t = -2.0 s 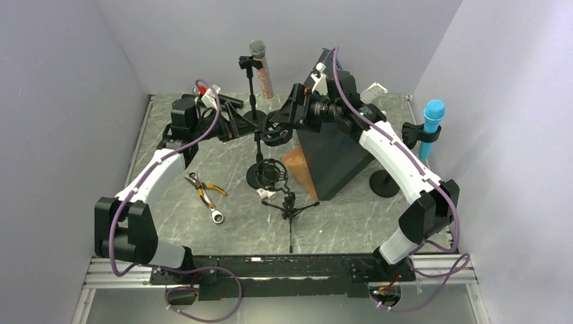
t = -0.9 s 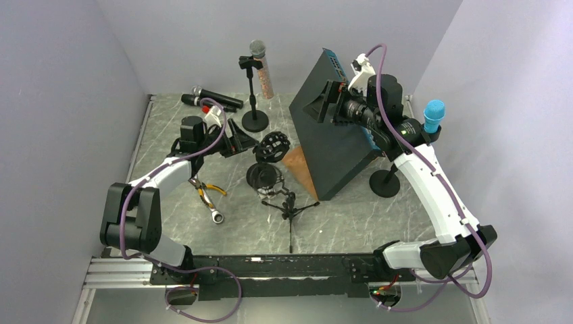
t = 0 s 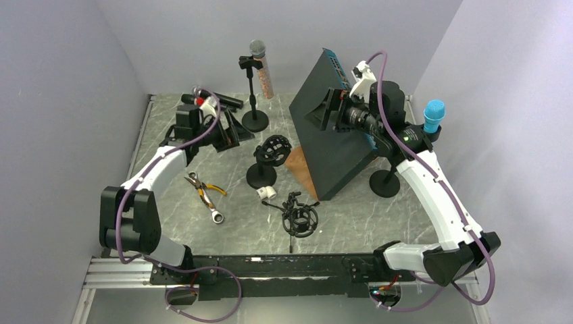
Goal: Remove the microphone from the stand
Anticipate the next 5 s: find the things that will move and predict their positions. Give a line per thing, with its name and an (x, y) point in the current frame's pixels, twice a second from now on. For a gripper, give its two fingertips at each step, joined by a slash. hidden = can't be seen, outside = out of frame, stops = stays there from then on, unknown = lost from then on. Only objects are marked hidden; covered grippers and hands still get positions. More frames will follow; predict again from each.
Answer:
glittery microphone with silver head: (262, 69) (262, 69) (262, 69) (261, 72) (258, 80) (255, 89) (247, 97) (244, 102) (245, 106) stops
black round-base stand with small clip: (253, 97) (253, 97) (253, 97) (253, 100) (250, 112) (247, 124) (241, 131) (238, 135) stops
robot's left gripper: (240, 143)/(254, 135) (225, 80)/(237, 80) (227, 58)/(236, 69) (257, 76)/(262, 84) (254, 95)/(254, 95) (252, 122)/(252, 123) (240, 115)/(240, 115) (227, 129)/(243, 135) (214, 132)/(231, 134) (211, 140)/(231, 144) (214, 132)/(235, 138)
robot's right gripper: (306, 115)/(327, 115) (315, 116)/(337, 114) (324, 122)/(348, 118) (324, 124)/(348, 121) (321, 128)/(344, 126) (301, 120)/(322, 115) (293, 120)/(313, 113) (280, 121)/(299, 114) (250, 107)/(270, 93) (225, 92)/(249, 78) (232, 91)/(245, 83)

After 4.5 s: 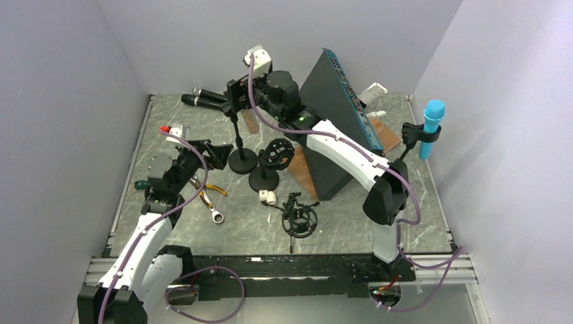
glittery microphone with silver head: (245, 106) (246, 106) (246, 106) (246, 106) (267, 99) (303, 85) (299, 90) (301, 93) (302, 95) (300, 98) (298, 101)
robot's left gripper: (211, 141)/(232, 145) (215, 130)/(235, 136) (219, 111)/(239, 119) (232, 107)/(236, 110) (231, 107)/(237, 111) (230, 107)/(237, 111) (226, 107)/(244, 116) (215, 81)/(229, 83) (220, 82)/(231, 83) (226, 101)/(236, 101) (225, 126)/(236, 124)
robot's right gripper: (225, 92)/(249, 78) (232, 91)/(245, 83) (231, 91)/(244, 83) (231, 92)/(244, 84) (241, 87)/(255, 79) (292, 63)/(308, 58) (291, 68)/(307, 63) (292, 74)/(308, 68) (294, 73)/(310, 68) (293, 77)/(309, 71) (292, 80)/(307, 75)

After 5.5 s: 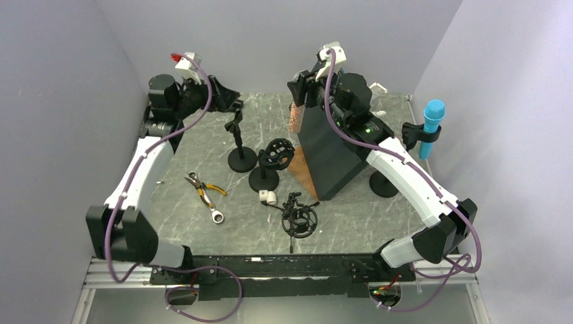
glittery microphone with silver head: (297, 102) (293, 94) (289, 98) (268, 94) (184, 90) (174, 135) (191, 122) (199, 114) (202, 111) stops
robot's left gripper: (223, 90)/(241, 94) (278, 92)/(296, 116) (292, 90)/(307, 105) (293, 94)/(301, 103) (195, 80)/(207, 80) (167, 132)/(168, 122) (186, 122)/(185, 113) (200, 125)/(199, 108) (199, 125)/(199, 104) (198, 69)/(210, 54) (228, 64)/(250, 72)
robot's right gripper: (290, 81)/(305, 76) (287, 80)/(301, 74) (288, 81)/(302, 76) (297, 82)/(324, 72) (337, 77)/(366, 75) (334, 79)/(363, 77) (343, 82)/(373, 81) (359, 84)/(392, 85) (357, 88)/(390, 88) (348, 91)/(381, 90) (338, 100)/(371, 98)

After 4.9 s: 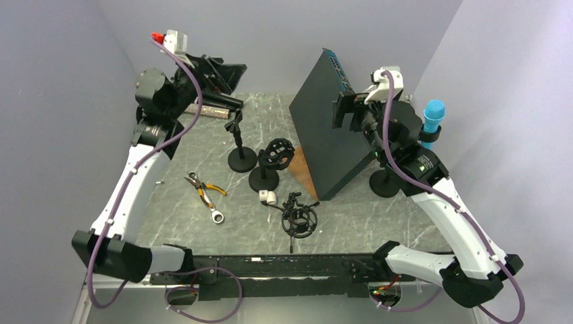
blue microphone: (431, 129) (431, 129) hidden hidden hidden (421, 138) hidden (394, 162) hidden hidden hidden
black round-base stand with ring holder: (402, 161) (402, 161) (402, 161) (402, 161) (399, 162) (391, 167) (378, 175) (363, 186) (358, 188) stops
robot's left gripper: (225, 60)/(246, 66) (253, 96)/(276, 118) (268, 117)/(288, 146) (271, 122)/(291, 152) (268, 121)/(289, 150) (274, 124)/(294, 152) (303, 130)/(319, 161) (346, 152)/(357, 186) (360, 162)/(379, 193) (365, 157)/(386, 184) (370, 160)/(388, 181)
robot's right gripper: (335, 101)/(368, 98) (391, 94)/(426, 98) (424, 94)/(460, 103) (430, 108)/(461, 118) (433, 116)/(450, 121) (418, 126)/(436, 128) (406, 136)/(424, 136) (392, 148)/(410, 145) (381, 144)/(398, 140) stops

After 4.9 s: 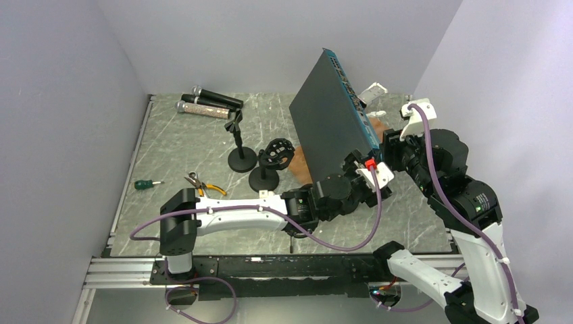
blue microphone: hidden hidden (385, 158) (390, 145) (416, 124) (417, 131) (416, 140) (420, 144) stops
black round-base stand with ring holder: (358, 188) (356, 194) (353, 200) (353, 202) (353, 202) (352, 202) (352, 202) (353, 204) (352, 206) (352, 206) (349, 210)
robot's left gripper: (369, 159)/(389, 181) (375, 170)/(380, 176) (365, 174)/(373, 187) (363, 175)/(372, 190) (360, 177)/(369, 193) (354, 173)/(369, 200) (358, 158)/(368, 173) (370, 169)/(374, 174) (368, 177)/(371, 180) (369, 175)/(372, 179) (361, 187)/(364, 191)
robot's right gripper: (380, 143)/(397, 139) (375, 148)/(392, 143) (374, 148)/(391, 144) (387, 123)/(406, 119) (414, 88)/(435, 86) (415, 106)/(436, 105) (417, 114)/(438, 113) (421, 118)/(443, 117) stops

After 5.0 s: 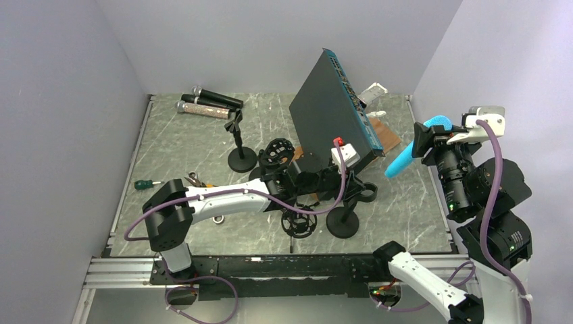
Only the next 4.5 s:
blue microphone: (418, 146) (416, 145) (408, 143) (400, 145) (394, 145) (364, 133) (291, 89) (197, 124) (174, 137) (188, 135)
robot's left gripper: (362, 186)/(365, 191) (354, 168)/(366, 188) (380, 131)/(389, 157) (398, 137)/(404, 159) (405, 147)/(406, 155) (379, 134)/(382, 143) (262, 65)/(272, 69) (157, 117)/(161, 109) (171, 146)/(170, 138) (187, 134)/(187, 127)
robot's right gripper: (418, 120)/(439, 120) (416, 118)/(437, 118) (404, 117)/(424, 115) (396, 119)/(416, 116) (391, 121)/(409, 118) (390, 127)/(427, 121) (411, 126)/(449, 125) (409, 126)/(447, 125) stops

